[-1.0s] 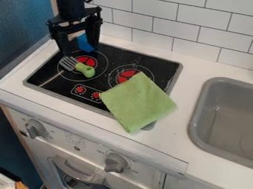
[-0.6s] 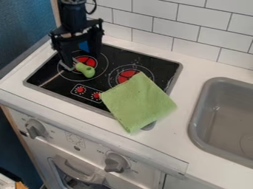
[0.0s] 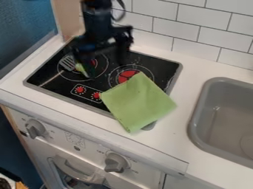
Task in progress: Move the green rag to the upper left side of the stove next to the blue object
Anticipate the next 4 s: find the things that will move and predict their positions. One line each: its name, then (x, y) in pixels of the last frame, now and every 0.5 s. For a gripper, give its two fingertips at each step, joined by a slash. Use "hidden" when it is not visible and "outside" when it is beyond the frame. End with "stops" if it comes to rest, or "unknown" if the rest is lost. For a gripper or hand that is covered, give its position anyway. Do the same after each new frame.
green rag: (138, 102) (138, 102) (138, 102) (143, 89) (149, 76) (140, 64) (118, 58) (111, 58) (109, 57)
black robot gripper: (91, 78)/(122, 65) (108, 106)/(140, 98) (115, 114)/(144, 108) (123, 100)/(150, 94) (131, 86)/(156, 80) (122, 73)/(145, 66) (102, 68)/(123, 60) (94, 64)/(117, 56) (89, 56)/(113, 49)

